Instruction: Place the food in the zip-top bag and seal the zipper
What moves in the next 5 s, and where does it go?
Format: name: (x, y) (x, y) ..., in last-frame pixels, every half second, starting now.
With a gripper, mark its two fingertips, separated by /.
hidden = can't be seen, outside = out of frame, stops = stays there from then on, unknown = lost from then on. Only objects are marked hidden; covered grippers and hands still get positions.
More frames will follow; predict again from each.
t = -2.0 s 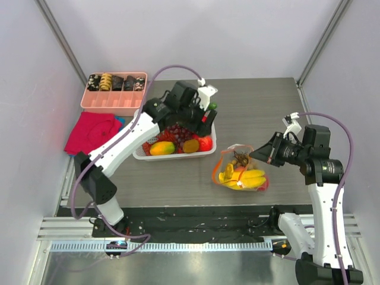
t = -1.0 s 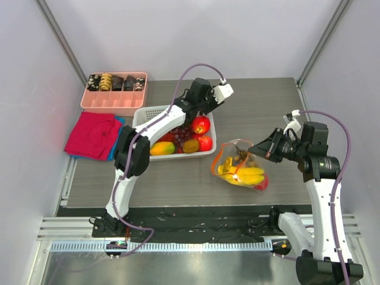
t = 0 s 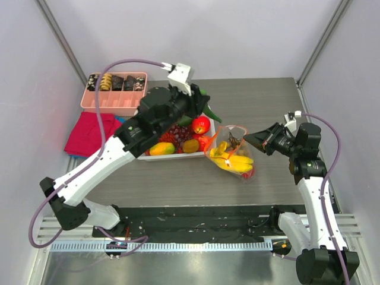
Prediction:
green chili pepper: (208, 109) (225, 141) (235, 158) stops
red apple: (201, 125) hidden (201, 125) (201, 125) (201, 126) (201, 127) (199, 124) (205, 115) (233, 150) (237, 149) (240, 149)
robot's left gripper: (201, 93)/(208, 95) (221, 123)/(228, 124) (195, 114)/(214, 117) (186, 101)/(202, 110) (195, 113)/(210, 123) (198, 119)/(213, 129) (196, 121)/(210, 130) (199, 111)/(214, 122) (228, 141)/(242, 149) (222, 134)/(240, 143) (204, 135)/(210, 153)

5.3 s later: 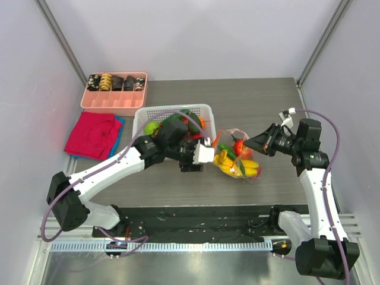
clear zip-top bag with orange zipper: (236, 156) (239, 156) (240, 159) (230, 168) (226, 170) stops
green chili pepper: (235, 158) (237, 159) (240, 162) hidden (229, 170) (228, 170) (227, 170) (227, 170) (227, 170) (226, 171) hidden
red apple: (242, 149) (243, 150) (242, 152) hidden (227, 163) (228, 161) (228, 159) (227, 159) (227, 159) (226, 160) hidden
yellow banana bunch: (236, 165) (240, 167) (243, 171) (231, 179) (226, 178) stops
round crimson fruit: (253, 172) (253, 174) (250, 179) (238, 184) stops
robot's left gripper: (204, 153)/(202, 169) (215, 157)/(211, 166) (233, 163)/(233, 163) (229, 173)/(229, 174) (213, 163)/(213, 163) (212, 167)/(212, 167) (213, 165)/(213, 165) (214, 165)/(214, 165) (212, 164)/(213, 165) (232, 149)/(233, 164) (245, 165)/(244, 172)
robot's right gripper: (245, 143)/(245, 143) (245, 145)/(245, 145) (248, 144)/(248, 144) (232, 152)/(232, 152) (222, 161)/(222, 160) (234, 156)/(247, 144) (243, 179)/(252, 162) (239, 175)/(244, 163) (240, 169)/(240, 168) stops

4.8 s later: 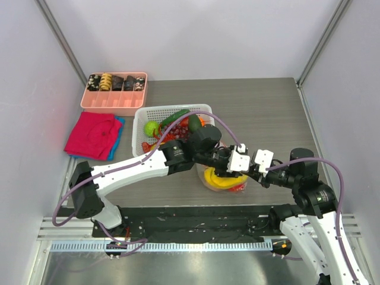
clear zip-top bag with orange zipper: (223, 170) (223, 170) (218, 173) (215, 174) (216, 173) (215, 171) (215, 171) (216, 170) (217, 170) (221, 168) (232, 163)
green chili pepper: hidden (226, 171) (222, 170) (220, 170) (221, 169) (219, 169) (214, 169) (214, 169) (215, 168) (221, 167) (238, 161)
red apple: hidden hidden (217, 164) (217, 164) (217, 163) (215, 162) (213, 162) (214, 162) (214, 162) (219, 160) (230, 157)
yellow banana bunch: (224, 178) (224, 178) (220, 177) (218, 177) (220, 177) (219, 177) (214, 177) (215, 177) (215, 177) (220, 175) (236, 169)
round crimson fruit: (236, 185) (236, 185) (230, 186) (226, 186) (228, 185) (227, 184) (223, 185) (223, 185) (223, 185) (227, 184) (241, 179)
orange peach: (211, 180) (211, 180) (207, 184) (205, 186) (207, 185) (206, 184) (203, 183) (202, 182) (202, 182) (206, 182) (220, 177)
robot's left gripper: (244, 162)/(242, 174) (242, 169)/(242, 169) (217, 161)/(217, 162) (196, 153)/(196, 153) (187, 150)/(187, 151) (181, 150)/(181, 150) (188, 146)/(188, 146) (189, 145)/(189, 146) (189, 144)/(189, 145) (190, 141)/(192, 149) (188, 128)/(196, 148)
robot's right gripper: (241, 170)/(242, 170) (243, 170)/(243, 170) (244, 170)/(244, 170) (247, 170)/(247, 170) (248, 172)/(248, 172) (247, 175)/(250, 169) (235, 168)/(242, 150) (221, 169)/(224, 156) (218, 172)/(220, 161) (225, 167)/(225, 167) (245, 153)/(245, 153)

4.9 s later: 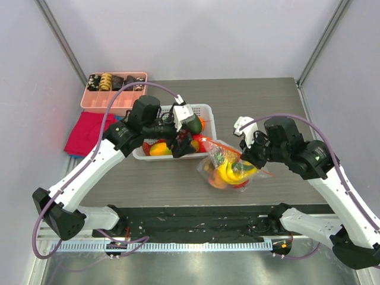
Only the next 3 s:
clear zip-top bag with orange zipper: (230, 165) (250, 141) (256, 130) (277, 145) (276, 148) (274, 144) (274, 144)
green chili pepper: (236, 164) (252, 141) (262, 131) (274, 147) (265, 149) (264, 147) hidden
red apple: (230, 157) hidden (256, 123) hidden (278, 141) (280, 140) hidden
yellow banana bunch: (235, 172) (250, 147) (258, 133) (280, 149) (274, 152) stops
round crimson fruit: (239, 181) (260, 160) (253, 152) (287, 161) stops
orange peach: (217, 180) (238, 154) (233, 133) hidden hidden hidden hidden
robot's left gripper: (189, 129)/(196, 150) (187, 122)/(198, 141) (184, 120)/(197, 135) (179, 126)/(193, 140) (171, 131)/(187, 140) (137, 124)/(155, 125) (113, 144)/(136, 149)
robot's right gripper: (242, 156)/(242, 156) (260, 131)/(260, 131) (283, 116)/(283, 116) (286, 141)/(286, 141) (253, 141)/(255, 140) (246, 127)/(263, 121) (252, 150)/(271, 144)

